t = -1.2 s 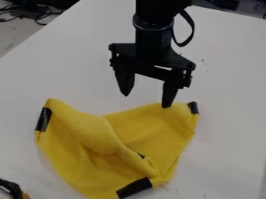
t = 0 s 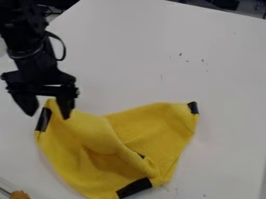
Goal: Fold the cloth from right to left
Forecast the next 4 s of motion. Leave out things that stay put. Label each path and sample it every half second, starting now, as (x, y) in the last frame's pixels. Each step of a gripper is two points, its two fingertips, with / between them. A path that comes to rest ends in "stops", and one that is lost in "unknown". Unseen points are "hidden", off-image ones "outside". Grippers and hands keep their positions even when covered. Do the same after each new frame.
yellow cloth with black tape: (115, 144) (115, 144) (115, 144) (115, 144) (106, 140) (105, 134) (115, 135) (125, 138) (135, 140)
black robot gripper: (31, 116)/(66, 119) (21, 126)/(53, 129) (20, 132)/(45, 134) (31, 131)/(46, 133) (23, 119)/(31, 121) (34, 85)/(42, 89) (71, 82)/(85, 87) (111, 88)/(130, 94) (150, 94)/(175, 102)

